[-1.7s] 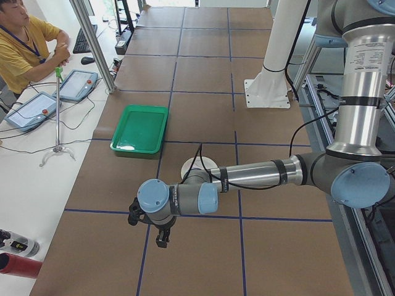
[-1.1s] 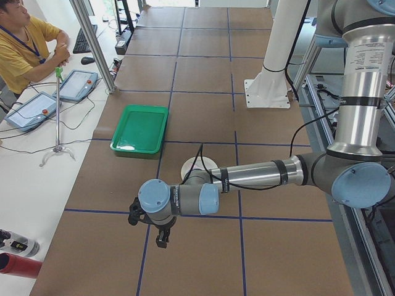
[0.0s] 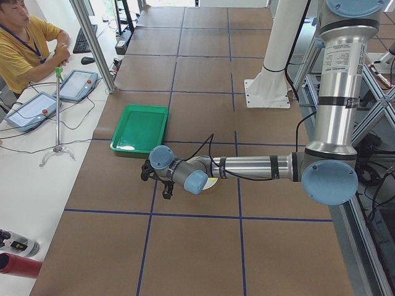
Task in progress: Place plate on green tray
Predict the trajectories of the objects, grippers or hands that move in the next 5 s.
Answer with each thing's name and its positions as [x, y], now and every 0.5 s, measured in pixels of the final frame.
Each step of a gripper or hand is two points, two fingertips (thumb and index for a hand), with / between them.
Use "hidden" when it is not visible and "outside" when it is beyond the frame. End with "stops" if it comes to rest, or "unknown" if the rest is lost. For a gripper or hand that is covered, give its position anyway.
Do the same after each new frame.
white plate with yellow utensil: [199, 173] [199, 173] [199, 173] [199, 171] [197, 167] [190, 159] [184, 152] [171, 143] [155, 135] [138, 128] [139, 127]
robot's left gripper: [170, 195]/[174, 176] [184, 200]/[189, 182] [189, 197]/[194, 181] [192, 191]/[195, 183] [194, 185]/[194, 184] [196, 179]/[196, 178] [182, 169]/[182, 169] [158, 154]/[158, 154] [143, 148]/[143, 147] [131, 140]/[131, 140] [134, 139]/[134, 139]

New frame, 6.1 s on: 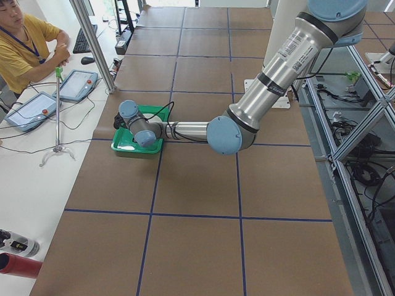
human hand on the left: [65, 46]/[70, 57] [65, 46]/[70, 57] [65, 46]/[70, 57] [65, 46]/[70, 57] [65, 46]/[70, 57] [65, 46]/[70, 57] [61, 43]/[65, 52] [59, 48]/[62, 57] [58, 58]/[61, 67] [57, 65]/[59, 75] [56, 65]/[58, 74]
robot's left gripper: [140, 140]/[143, 134] [139, 151]/[144, 136] [143, 171]/[148, 153] [143, 198]/[150, 178] [155, 218]/[160, 196] [157, 220]/[162, 198] [157, 220]/[162, 198] [159, 222]/[164, 199] [161, 224]/[166, 201] stops

